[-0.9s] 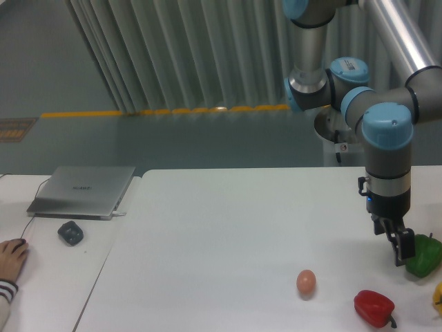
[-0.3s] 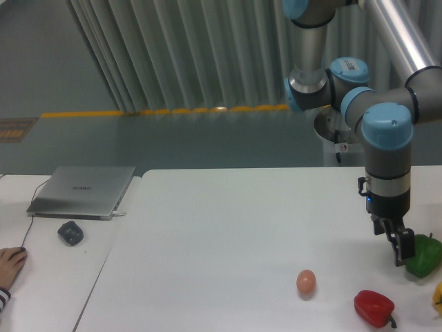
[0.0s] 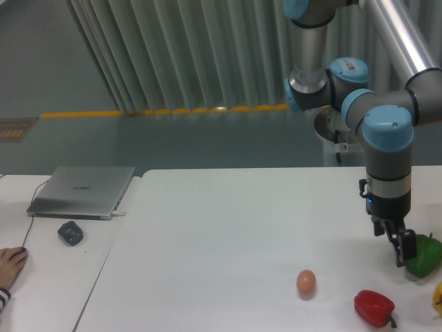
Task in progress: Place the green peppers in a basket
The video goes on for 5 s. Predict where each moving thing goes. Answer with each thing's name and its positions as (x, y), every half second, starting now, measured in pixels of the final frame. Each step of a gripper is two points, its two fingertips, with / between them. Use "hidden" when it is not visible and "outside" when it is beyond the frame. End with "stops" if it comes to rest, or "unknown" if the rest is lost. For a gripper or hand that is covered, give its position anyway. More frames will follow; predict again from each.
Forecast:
green bell pepper: (423, 256) (423, 256) (423, 256) (423, 256) (423, 256) (423, 256) (423, 256) (424, 258) (422, 248) (436, 236) hidden
gripper: (403, 263)/(381, 237) (412, 264)/(387, 240) (418, 264)/(391, 240) (436, 256)/(409, 232) outside/(421, 232) outside/(406, 238) outside/(407, 244) outside/(412, 247) (429, 249)/(415, 243) outside/(435, 223) outside

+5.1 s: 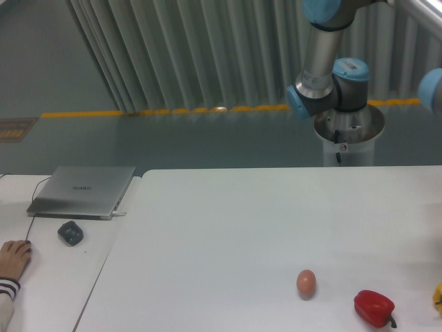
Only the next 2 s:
gripper: outside outside outside outside outside/(438, 227)

